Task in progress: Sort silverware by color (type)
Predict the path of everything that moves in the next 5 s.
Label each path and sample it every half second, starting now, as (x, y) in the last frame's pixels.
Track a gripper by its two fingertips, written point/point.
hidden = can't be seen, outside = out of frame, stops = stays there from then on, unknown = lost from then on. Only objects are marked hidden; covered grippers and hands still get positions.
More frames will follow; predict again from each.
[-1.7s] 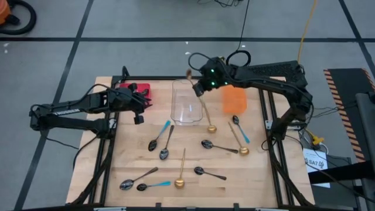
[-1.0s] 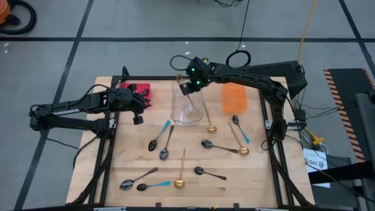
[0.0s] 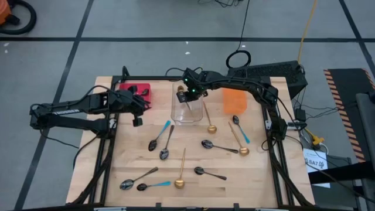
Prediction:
robot's left gripper: (151, 103)/(152, 108) (151, 104)/(152, 108) (151, 104)/(151, 109) (150, 105)/(151, 109) (149, 110)/(150, 114) (151, 108)/(153, 112) (156, 104)/(158, 107) (157, 102)/(159, 106) (156, 98)/(158, 102) stops
robot's right gripper: (184, 101)/(184, 101) (183, 105)/(184, 105) (183, 105)/(184, 105) (182, 104)/(185, 104) (184, 105)/(186, 102) (197, 109)/(198, 105) (214, 122)/(215, 119) (228, 127)/(230, 124) (237, 130)/(241, 128) (238, 129)/(243, 126) (238, 126)/(243, 123)

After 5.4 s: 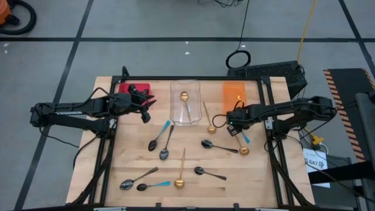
black spoon with blue handle: (241, 128) (241, 128) (241, 128) (227, 115) (211, 105) (199, 101) (196, 100) stops
robot's left gripper: (155, 96)/(157, 100) (155, 96)/(157, 100) (155, 97)/(157, 100) (155, 97)/(157, 101) (167, 100)/(168, 104) (182, 106)/(183, 110) (187, 105)/(188, 109) (192, 103)/(194, 108) (194, 98)/(196, 103) (195, 101)/(195, 101) (194, 104)/(194, 104)
robot's right gripper: (238, 128)/(242, 125) (237, 128)/(239, 126) (240, 126)/(240, 125) (233, 119)/(233, 119) (208, 103)/(208, 103) (197, 99)/(197, 99) (194, 99)/(194, 99) (195, 97)/(195, 97) (196, 97)/(196, 97) (195, 97)/(196, 96) (193, 100)/(195, 97)

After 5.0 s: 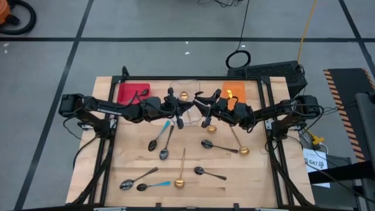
black spoon with blue handle: (195, 98) (175, 94) (147, 95) (137, 97) (136, 95) (135, 93) (135, 93) (138, 89) (155, 71) (175, 65) (197, 69)
robot's left gripper: (194, 104)/(194, 104) (168, 99)/(168, 99) (136, 96)/(136, 97) (126, 104)/(126, 104) (128, 103)/(128, 103) (125, 100)/(125, 100) (128, 99)/(129, 99) (130, 99)/(130, 99) (146, 84)/(146, 84) (173, 67)/(173, 67) (197, 73)/(197, 73)
robot's right gripper: (193, 100)/(195, 97) (199, 95)/(202, 91) (211, 74)/(215, 70) (216, 67)/(220, 63) (220, 59)/(224, 55) (226, 53)/(229, 51) (232, 47)/(233, 46) (233, 46)/(234, 45) (226, 51)/(226, 50) (219, 64)/(219, 63) (214, 72)/(215, 66)

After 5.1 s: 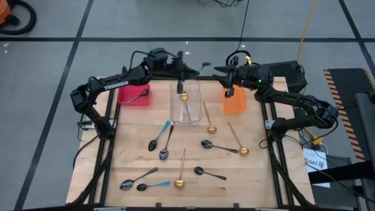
black spoon with blue handle: (201, 69) (207, 77) (208, 77) (208, 77) (208, 75) (213, 64) (222, 49) (225, 42) (218, 52) (209, 75) (207, 83)
robot's left gripper: (200, 75)/(200, 75) (206, 81)/(205, 82) (207, 83)/(207, 83) (207, 81)/(207, 81) (206, 77)/(206, 80) (184, 61)/(185, 67) (158, 46)/(160, 51) (152, 43)/(155, 47) (173, 54)/(173, 59) (196, 81)/(194, 87) (199, 81)/(199, 87)
robot's right gripper: (214, 74)/(215, 67) (211, 79)/(212, 72) (206, 79)/(206, 72) (206, 76)/(206, 75) (206, 74)/(206, 74) (211, 62)/(211, 62) (222, 48)/(222, 48) (226, 42)/(226, 42) (210, 59)/(210, 59) (207, 75)/(207, 75) (204, 83)/(204, 83)

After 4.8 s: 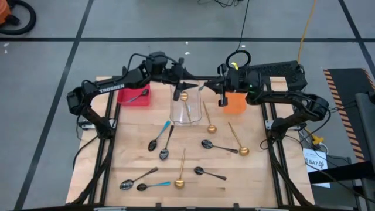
black spoon with blue handle: (207, 83) (207, 83) (206, 83) (205, 82) (203, 81) (201, 80) (201, 77) (201, 73) (202, 69) (206, 66) (207, 66)
robot's left gripper: (199, 80)/(198, 86) (201, 84)/(200, 90) (205, 85)/(204, 90) (203, 86)/(203, 86) (198, 88)/(198, 88) (194, 87)/(194, 88) (194, 86)/(194, 89) (189, 71)/(190, 78) (196, 67)/(197, 74) (201, 64)/(202, 71) (202, 65)/(202, 69)
robot's right gripper: (205, 82)/(205, 82) (205, 82)/(205, 81) (205, 80)/(205, 80) (203, 78)/(203, 77) (203, 77)/(203, 72) (203, 75)/(204, 71) (203, 74)/(203, 73) (205, 65)/(206, 65) (207, 61)/(208, 61) stops

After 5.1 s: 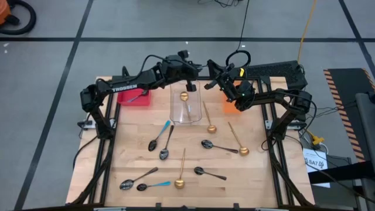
black spoon with blue handle: (207, 66) (201, 65) (188, 65) (153, 74) (140, 85) (138, 89) (137, 91) (135, 92) (136, 92) (137, 94) (137, 96)
robot's left gripper: (201, 65)/(202, 68) (201, 66)/(201, 67) (187, 66)/(187, 67) (148, 76)/(148, 77) (138, 86)/(139, 87) (135, 94)/(135, 94) (133, 92)/(133, 93) (134, 93)/(134, 93) stops

